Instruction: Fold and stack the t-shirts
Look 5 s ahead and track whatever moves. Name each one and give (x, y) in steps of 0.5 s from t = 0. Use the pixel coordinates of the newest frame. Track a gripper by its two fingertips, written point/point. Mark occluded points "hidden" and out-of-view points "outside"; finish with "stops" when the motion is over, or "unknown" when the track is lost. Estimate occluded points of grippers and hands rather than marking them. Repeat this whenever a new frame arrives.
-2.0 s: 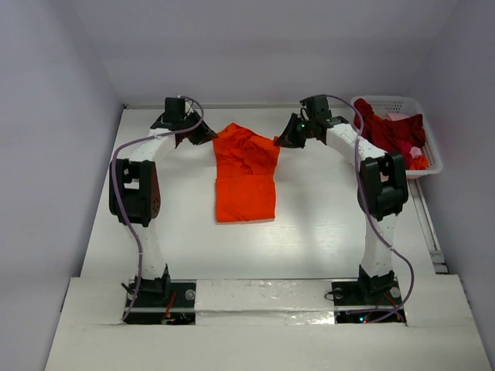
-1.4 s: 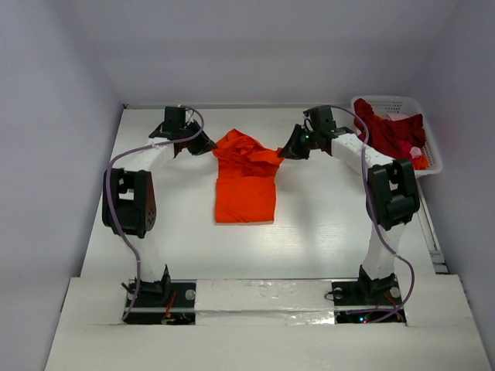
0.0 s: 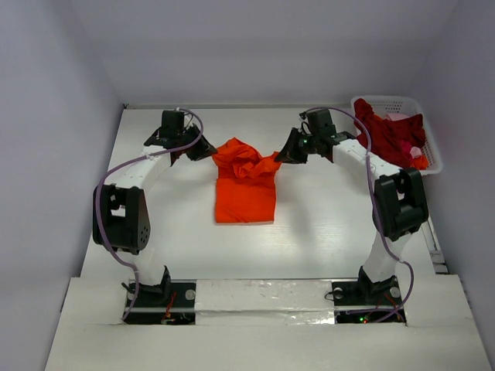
orange t-shirt: (246, 184) (246, 185) (245, 187) (245, 188) (244, 191) (245, 196) (246, 199) (247, 204) (247, 209) stops
robot's left gripper: (215, 152)/(217, 151) (214, 153)/(216, 152) (213, 150)/(215, 149) (212, 149)/(213, 148) (210, 150)/(212, 149) (208, 168)/(210, 166) (208, 181)/(210, 179) (207, 207)/(209, 206) (206, 222)/(208, 220) (198, 229)/(209, 221) (212, 189)/(214, 188)
robot's right gripper: (275, 160)/(275, 160) (275, 160)/(275, 160) (274, 162)/(274, 162) (275, 168)/(275, 168) (276, 176)/(276, 176) (278, 188)/(278, 188) (278, 200)/(278, 200) (282, 216)/(282, 216) (282, 222)/(284, 222) (284, 218)/(295, 219) (278, 193)/(278, 193)

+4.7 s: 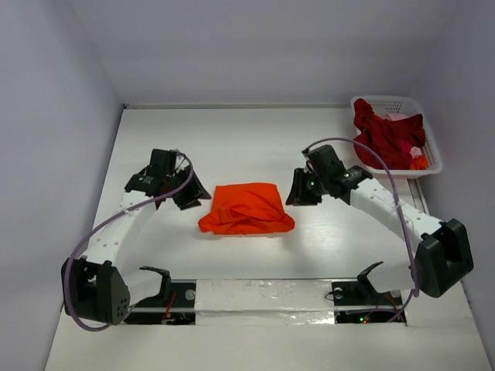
orange t-shirt: (247, 209) (247, 209) (247, 209) (246, 209) (244, 208) (241, 205) (239, 204) (240, 202) (241, 200) (241, 199) (244, 194)
robot's left gripper: (201, 203)/(209, 198) (221, 192)/(223, 190) (235, 197)/(238, 195) (240, 205)/(241, 204) (240, 221)/(242, 221) (233, 236)/(235, 236) (243, 203)/(245, 202) (248, 200)/(249, 200) (250, 196)/(252, 195) (254, 191)/(256, 191) (260, 186)/(262, 186)
robot's right gripper: (286, 204)/(292, 204) (272, 199)/(272, 199) (249, 198)/(249, 198) (244, 206)/(244, 206) (239, 201)/(239, 201) (230, 195)/(230, 195) (230, 194)/(230, 194) (234, 193)/(234, 193) (236, 191)/(236, 191) (236, 189)/(236, 189) (244, 180)/(244, 180)

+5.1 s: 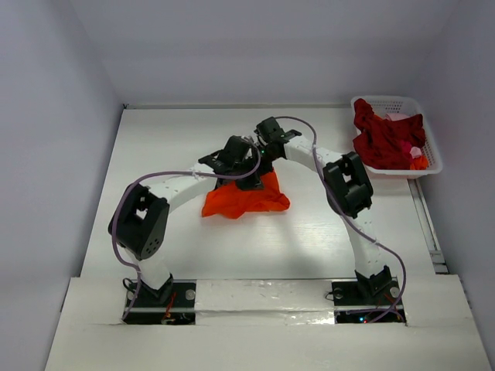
robot's left gripper: (262, 187)/(264, 187) (263, 195)/(265, 194) (259, 204)/(261, 203) (253, 216)/(255, 215) (267, 191)/(269, 190) (272, 200)/(274, 200) (271, 210)/(273, 210) (266, 209)/(268, 209) (223, 194)/(225, 193) (218, 202)/(220, 202) (219, 210)/(220, 209)

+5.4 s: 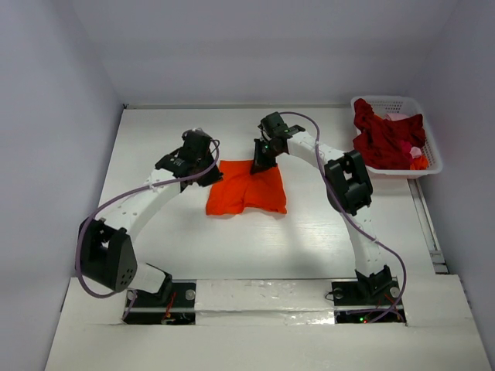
orange t-shirt: (248, 186) (248, 186) (248, 186) (248, 186) (249, 183) (251, 179) (250, 179) (250, 179) (250, 179) (250, 179) (251, 175)
robot's left gripper: (220, 179)/(222, 178) (226, 178)/(228, 177) (229, 178)/(231, 177) (232, 179)/(234, 178) (233, 182)/(235, 181) (236, 175)/(237, 175) stops
robot's right gripper: (251, 173)/(251, 173) (255, 163)/(255, 163) (262, 164)/(262, 164) (265, 181)/(265, 181) (265, 183)/(265, 183) (275, 167)/(275, 167) (276, 163)/(276, 163) (277, 159)/(277, 159) (272, 178)/(272, 178) (273, 181)/(273, 181) (275, 173)/(275, 173)

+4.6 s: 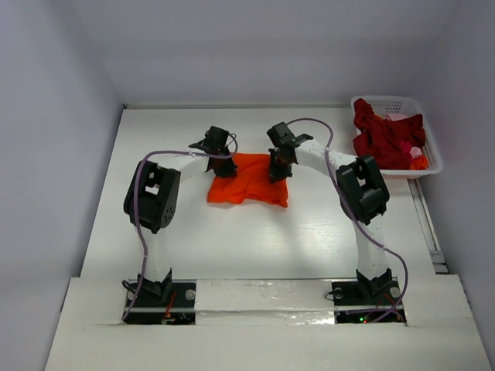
orange t-shirt: (250, 179) (251, 174) (252, 171) stops
robot's left gripper: (234, 174)/(236, 174) (235, 171)/(237, 171) (236, 168)/(238, 167) (237, 166)/(239, 165) (236, 165)/(238, 165) (235, 165)/(237, 164) (235, 165)/(237, 164) (227, 155)/(229, 154) (168, 125)/(194, 111) (155, 141)/(182, 131) (148, 157)/(176, 147)
robot's right gripper: (273, 181)/(273, 181) (276, 173)/(276, 173) (276, 172)/(276, 172) (280, 172)/(280, 172) (283, 168)/(283, 168) (282, 164)/(282, 164) (285, 161)/(285, 161) (290, 158)/(290, 158) (297, 119)/(317, 123) (331, 107)/(358, 112) (354, 135)/(380, 142)

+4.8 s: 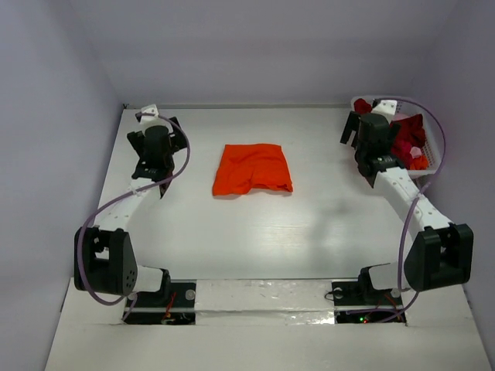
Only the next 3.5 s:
robot's left gripper: (147, 143)/(176, 133) (147, 164)/(175, 155) (145, 166)/(173, 158) stops
robot's right gripper: (353, 130)/(380, 137) (356, 143)/(383, 150) (354, 147)/(381, 153) (360, 146)/(387, 155) (358, 145)/(385, 153) (356, 144)/(383, 151) (350, 166)/(377, 171) (352, 158)/(378, 164)

